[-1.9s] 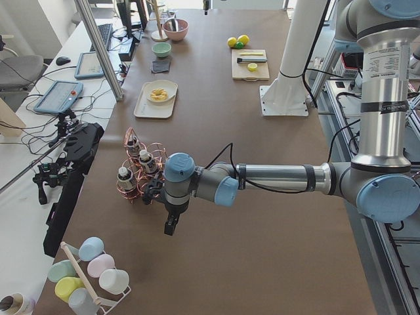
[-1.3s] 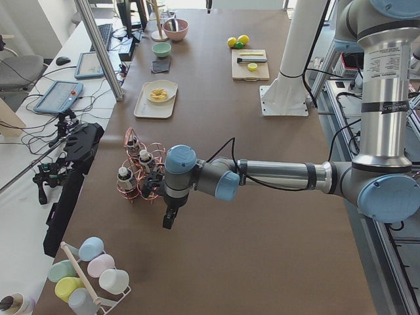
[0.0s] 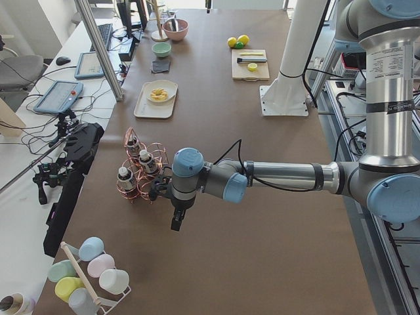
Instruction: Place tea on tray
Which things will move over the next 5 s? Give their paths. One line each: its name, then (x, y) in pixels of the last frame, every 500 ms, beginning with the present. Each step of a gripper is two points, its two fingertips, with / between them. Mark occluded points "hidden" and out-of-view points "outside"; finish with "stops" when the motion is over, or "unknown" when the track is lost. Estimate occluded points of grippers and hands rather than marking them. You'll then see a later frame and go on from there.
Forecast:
robot's left gripper: (177, 227)/(184, 206) (183, 221)/(188, 199) (178, 216)/(185, 194) (173, 210)/(181, 189) (162, 190)/(170, 171) (155, 173)/(164, 156) (153, 161)/(160, 146) (147, 162)/(154, 148) (142, 160)/(148, 148) (141, 160)/(145, 152) (139, 157)/(142, 152)

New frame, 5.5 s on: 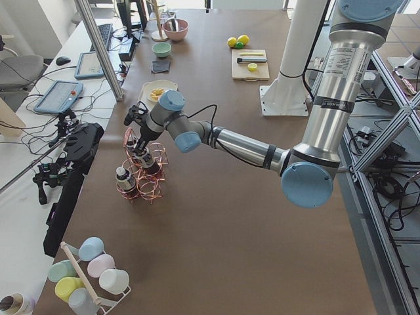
tea bottle with white cap: (148, 161) (153, 147) (159, 132) (167, 117) (182, 105) (199, 98) (217, 90) (221, 89) stops
robot's left gripper: (133, 149)/(136, 143) (128, 134)/(131, 128) (135, 120)/(138, 114) (154, 108)/(155, 102) (180, 85)/(181, 81) (204, 79)/(204, 75) (214, 78)/(215, 75) (218, 79)/(219, 75) (219, 79)/(220, 73) (210, 80)/(213, 71) (189, 97)/(195, 87)
robot's right gripper: (205, 14)/(203, 9) (205, 14)/(203, 9) (205, 14)/(203, 9) (205, 14)/(204, 9) (206, 14)/(204, 9) (206, 14)/(205, 9) (206, 14)/(205, 9) (206, 14)/(205, 9) (205, 14)/(203, 9) (201, 14)/(201, 11) (206, 24)/(208, 22)

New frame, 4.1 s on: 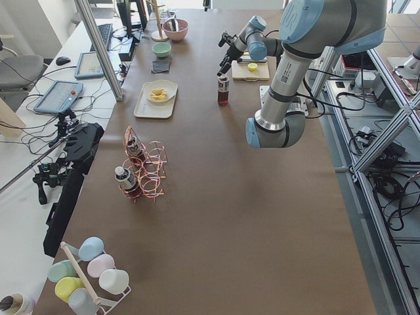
tea bottle with white cap: (223, 91) (223, 91) (223, 91) (223, 91) (223, 91) (223, 91) (223, 89) (209, 88) (192, 86) (177, 86) (167, 90)
robot's left gripper: (219, 78)/(221, 70) (204, 83)/(208, 74) (184, 103)/(191, 93) (169, 118)/(179, 108) (167, 137)/(178, 125) (171, 148)/(182, 135) (171, 150)/(182, 137) (170, 152)/(181, 139) (170, 154)/(181, 140) stops
robot's right gripper: (204, 13)/(202, 8) (201, 16)/(201, 13) (210, 29)/(213, 27) (221, 47)/(224, 42) (226, 65)/(228, 58) (225, 75)/(225, 67) (224, 78)/(224, 70) (221, 76)/(221, 73) (203, 71)/(202, 67) (170, 74)/(171, 71) (154, 79)/(155, 76)

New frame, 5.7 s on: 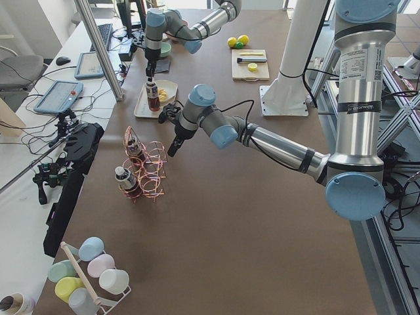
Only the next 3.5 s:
robot's left gripper: (170, 156)/(180, 141) (171, 156)/(181, 142) (171, 157)/(181, 143) (173, 165)/(182, 149) (174, 180)/(185, 161) (174, 188)/(184, 169) (171, 190)/(181, 171) (170, 189)/(181, 170)
robot's right gripper: (149, 83)/(151, 79) (149, 84)/(151, 80) (147, 81)/(151, 72) (150, 59)/(152, 52) (159, 33)/(158, 27) (175, 12)/(173, 7) (189, 4)/outside (196, 2)/outside

